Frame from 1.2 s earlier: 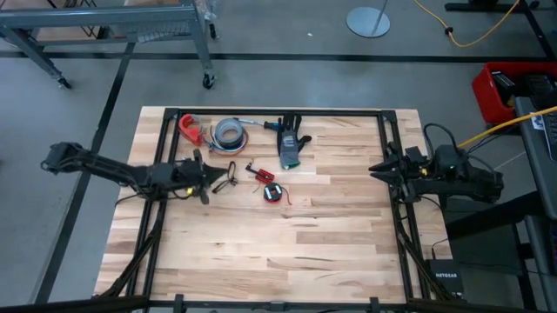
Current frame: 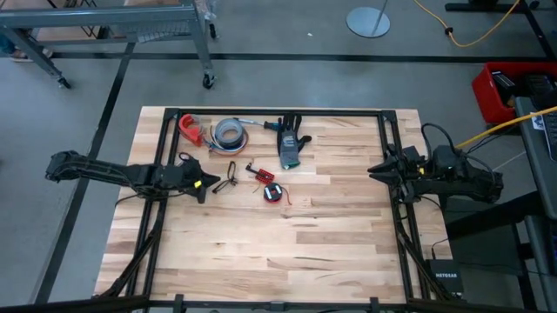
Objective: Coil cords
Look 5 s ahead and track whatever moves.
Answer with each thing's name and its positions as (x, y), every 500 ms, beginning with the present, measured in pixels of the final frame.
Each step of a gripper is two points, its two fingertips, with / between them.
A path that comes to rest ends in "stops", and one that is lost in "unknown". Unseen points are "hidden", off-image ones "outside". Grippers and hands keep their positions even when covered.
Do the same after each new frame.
robot's left gripper: (220, 179)/(220, 179) (223, 189)/(223, 189) (211, 184)/(211, 184) (211, 191)/(211, 191) (210, 193)/(210, 193) (209, 186)/(209, 187) (210, 188)/(210, 188) (211, 188)/(211, 188) stops
robot's right gripper: (369, 176)/(367, 172) (369, 176)/(367, 172) (369, 176)/(367, 172) (369, 178)/(367, 174) (395, 183)/(391, 178) (407, 175)/(403, 171) (406, 169)/(403, 165) (370, 179)/(369, 175) (352, 187)/(351, 183) (347, 187)/(346, 183) (344, 181)/(343, 176)

